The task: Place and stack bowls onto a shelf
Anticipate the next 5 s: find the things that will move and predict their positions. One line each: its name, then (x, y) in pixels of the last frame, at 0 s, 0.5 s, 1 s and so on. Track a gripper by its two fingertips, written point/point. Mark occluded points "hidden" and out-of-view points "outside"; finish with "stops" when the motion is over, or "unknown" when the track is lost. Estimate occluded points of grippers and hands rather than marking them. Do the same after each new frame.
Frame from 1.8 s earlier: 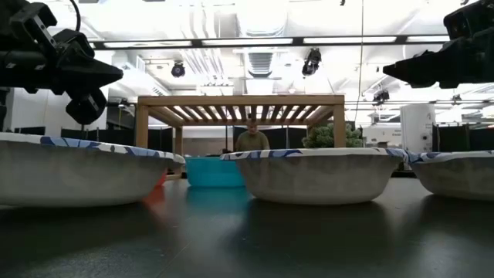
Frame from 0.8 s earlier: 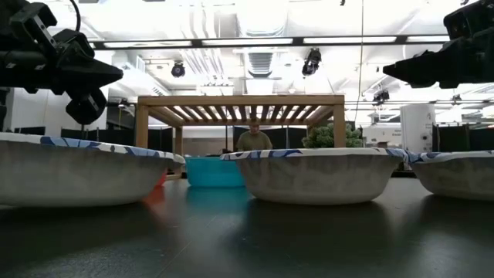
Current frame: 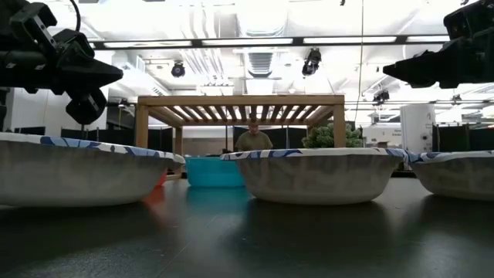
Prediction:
white paper bowl with blue pattern: (314, 176) (314, 176) (314, 176) (314, 176) (314, 176) (314, 176) (314, 176) (314, 176) (314, 176) (312, 173) (299, 135)
left gripper: (123, 73)/(122, 76) (123, 75)/(122, 79) (118, 32)/(118, 36) outside outside (117, 5)/(117, 9) (120, 13)/(121, 17) stops
right gripper: (383, 69)/(384, 72) (383, 69)/(384, 72) (393, 33)/(386, 44) (391, 5)/(375, 20) (361, 19)/(347, 32) (313, 59)/(310, 68) (277, 90)/(280, 94) (262, 127)/(271, 131) (269, 164)/(277, 173) (279, 162)/(282, 165) (276, 116)/(278, 119)

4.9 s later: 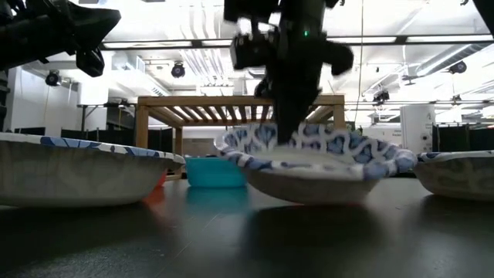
white paper bowl with blue pattern: (315, 164) (235, 22) (235, 46) (245, 84) (239, 88) (234, 88) (227, 88) (205, 87) stops
right gripper: (281, 141)/(283, 144) (256, 12)/(259, 15) (259, 41)/(262, 44) (264, 80)/(266, 82) (257, 76)/(267, 83) (265, 85)/(271, 89) (268, 92)/(271, 94) (246, 89)/(248, 91) (253, 76)/(255, 80) (281, 57)/(283, 61) (303, 42)/(305, 46)

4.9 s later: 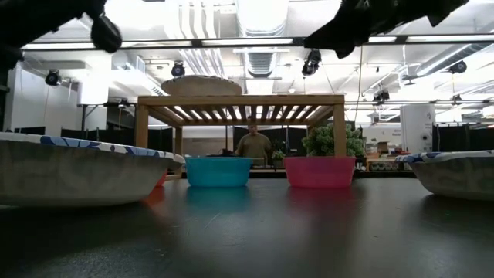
left gripper: outside outside (148, 43)/(154, 41) (110, 107)/(117, 106) (100, 125)/(108, 124) (104, 127)/(111, 125) (109, 129)/(117, 127) (99, 129)/(107, 127) (91, 125)/(99, 125) (88, 111)/(95, 110) (84, 97)/(91, 96)
right gripper: (303, 42)/(304, 46) (306, 42)/(307, 46) (310, 51)/(311, 55) (313, 54)/(314, 58) stops

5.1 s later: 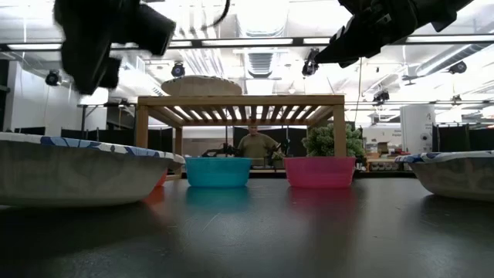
orange plastic bowl: (131, 171) (131, 171) (131, 171) (131, 171) (133, 171) (140, 149) (166, 120) (213, 102) (260, 83) (277, 80) (274, 87)
left gripper: (83, 94)/(90, 93) (118, 93)/(125, 91) (109, 145)/(119, 141) (117, 166)/(127, 161) (125, 169)/(131, 165) (132, 142)/(136, 140) (159, 108)/(162, 106) (210, 93)/(213, 91) (261, 77)/(264, 75) (281, 74)/(283, 71) (280, 74)/(283, 72)
right gripper: (315, 57)/(316, 61) (315, 60)/(316, 64) (317, 65)/(319, 69) (322, 72)/(325, 76) (334, 64)/(338, 70) (345, 44)/(350, 51) (350, 32)/(354, 39) outside outside outside outside

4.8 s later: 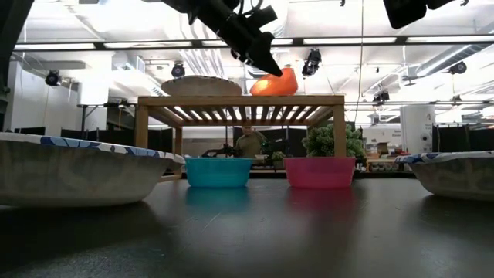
orange plastic bowl: (275, 84) (273, 91) (273, 91) (273, 91) (273, 91) (275, 93) stops
left gripper: (279, 76)/(282, 74) (280, 71)/(284, 68) (259, 28)/(263, 22) (230, 20)/(234, 15) (201, 12)/(204, 8) (189, 9)/(191, 4) (180, 7)/(183, 2) (176, 10)/(178, 5) stops
right gripper: outside outside (367, 11)/(370, 17) (320, 40)/(323, 45) (273, 68)/(276, 72) (267, 74)/(270, 78) (271, 74)/(274, 78) (272, 49)/(276, 54) (330, 56)/(335, 61) (330, 52)/(337, 59) (402, 124)/(431, 130)

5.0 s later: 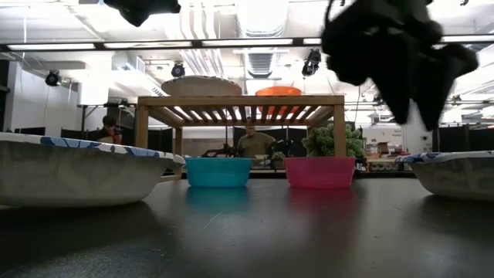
white paper bowl with blue pattern: (469, 175) (469, 175) (427, 109) (281, 28) (212, 16) (212, 50) (210, 63) (208, 63) (207, 70) (208, 74) (211, 73)
left gripper: (178, 12)/(181, 8) (179, 12)/(181, 6) (181, 14)/(183, 8) (167, 19)/(170, 14) (148, 8)/(151, 4) (139, 12)/(142, 7) stops
right gripper: (402, 124)/(431, 130) (423, 170)/(440, 165) (389, 74)/(396, 68) outside outside (209, 63)/(208, 59) stops

